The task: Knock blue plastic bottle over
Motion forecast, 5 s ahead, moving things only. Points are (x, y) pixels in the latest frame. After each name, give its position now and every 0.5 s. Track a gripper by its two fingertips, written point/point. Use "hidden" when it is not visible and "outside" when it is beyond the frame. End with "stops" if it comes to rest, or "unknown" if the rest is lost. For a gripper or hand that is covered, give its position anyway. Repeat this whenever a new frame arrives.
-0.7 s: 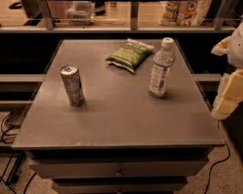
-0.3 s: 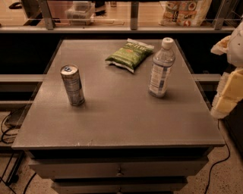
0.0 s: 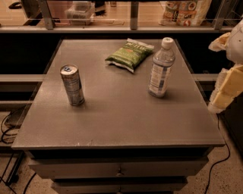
robot gripper: (212, 110)/(210, 47) (199, 101)/(202, 43) (192, 98)/(198, 43) (189, 98)/(195, 45) (185, 99)/(193, 46) (181, 96)/(190, 45) (178, 94)/(190, 45) (172, 91)/(185, 45) (164, 90)/(177, 47) (158, 87)/(170, 48) (154, 79)/(165, 48)

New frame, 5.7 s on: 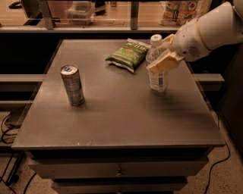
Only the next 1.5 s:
clear plastic water bottle: (157, 66) (160, 71) (162, 77) (164, 80)
robot gripper: (150, 69)/(159, 48) (152, 76)/(156, 54) (155, 84)/(154, 61) (156, 89)/(153, 65)

